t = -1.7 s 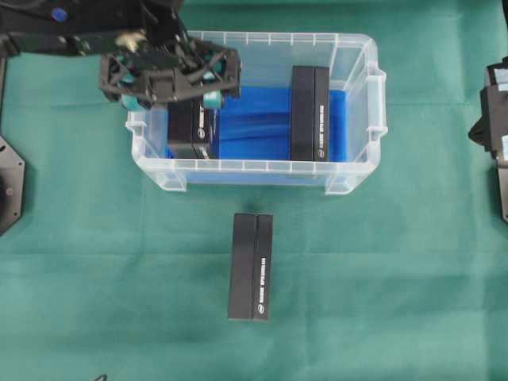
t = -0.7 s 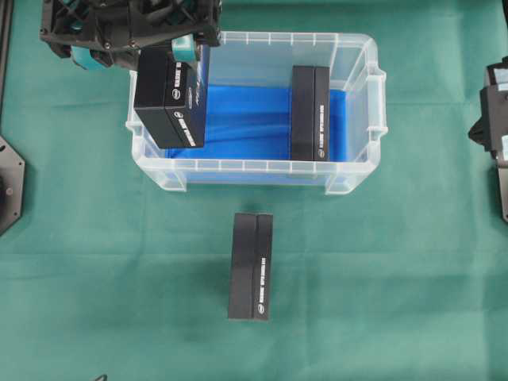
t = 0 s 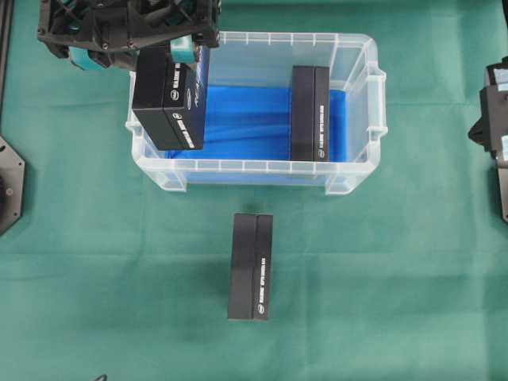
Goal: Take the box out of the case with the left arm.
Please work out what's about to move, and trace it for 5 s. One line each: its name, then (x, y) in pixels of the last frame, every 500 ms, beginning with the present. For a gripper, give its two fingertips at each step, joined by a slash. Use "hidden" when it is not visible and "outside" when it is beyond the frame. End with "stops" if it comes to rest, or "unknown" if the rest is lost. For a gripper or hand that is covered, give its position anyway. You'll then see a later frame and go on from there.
black camera box: (171, 92) (172, 99) (173, 105) (174, 112) (166, 173) (158, 234) (163, 252) (174, 254) (182, 255) stops
left gripper: (136, 74)/(183, 71) (138, 81)/(184, 78) (139, 89)/(185, 85) (140, 96)/(186, 93) (133, 166)/(181, 165) (127, 235)/(176, 236) (136, 253)/(183, 255) (150, 257)/(195, 259) (157, 260)/(204, 262) (151, 262)/(210, 264) (139, 257)/(205, 258)

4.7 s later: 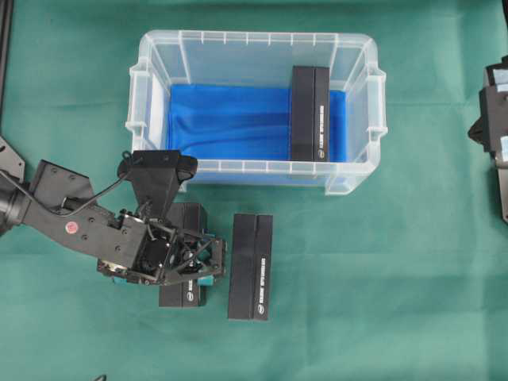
left gripper: (149, 263)/(213, 264) (132, 253)/(199, 253) (115, 244)/(185, 242) (93, 237)/(165, 235) (54, 242)/(117, 241) (15, 246)/(70, 247) (0, 201)/(48, 198) (0, 148)/(45, 144) (0, 123)/(45, 118) (15, 121)/(71, 117) (70, 113)/(143, 114)

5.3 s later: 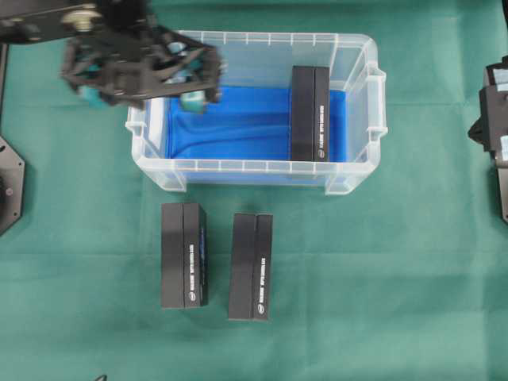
left gripper: (124, 106)/(200, 109) (195, 101)/(272, 108) (260, 98)/(337, 108) (274, 104)/(351, 117) (273, 108)/(348, 121) (271, 111)/(346, 123) (271, 111)/(346, 121) (271, 110)/(345, 117) (271, 113)/(342, 118) (270, 117)/(340, 120) (268, 120)/(335, 123)

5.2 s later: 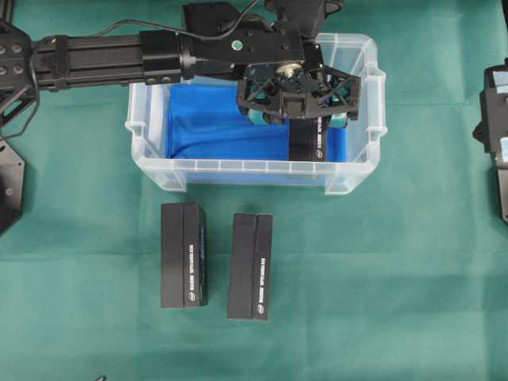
black camera box: (309, 114) (304, 116) (301, 115) (300, 111) (299, 106) (299, 94) (298, 94) (298, 95) (298, 101) (298, 100) (300, 104)
left gripper: (267, 121)/(333, 124) (274, 122)/(326, 124) (278, 118)/(322, 120) (277, 108)/(323, 110) (275, 98)/(324, 100) (272, 79)/(325, 81) (270, 79)/(323, 80) (270, 81)/(323, 83) (270, 86)/(324, 88) (270, 85)/(324, 87) (272, 90)/(326, 92)

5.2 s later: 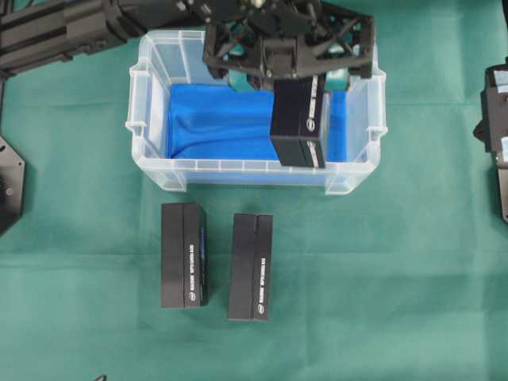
black camera box: (302, 107) (304, 177) (298, 247) (303, 253) (298, 254) (298, 257) (299, 260) (294, 262) (296, 265) (300, 266) (302, 269)
left gripper: (274, 93)/(327, 94) (276, 173)/(331, 175) (270, 251)/(326, 254) (276, 257)/(329, 259) (275, 262)/(322, 264) (276, 265)/(321, 267) (277, 268)/(321, 269) (272, 269)/(316, 271) (272, 272)/(319, 275) (268, 270)/(328, 276) (267, 261)/(337, 265)

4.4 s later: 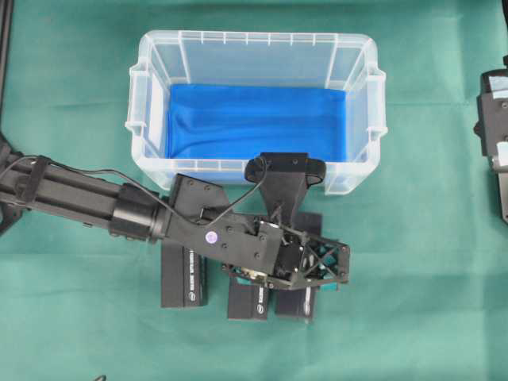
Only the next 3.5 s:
left gripper: (268, 272)/(325, 278) (267, 263)/(335, 267) (266, 254)/(345, 257) (233, 244)/(313, 251) (200, 234)/(281, 245) (144, 227)/(221, 239) (72, 220)/(139, 231) (0, 214)/(59, 224)

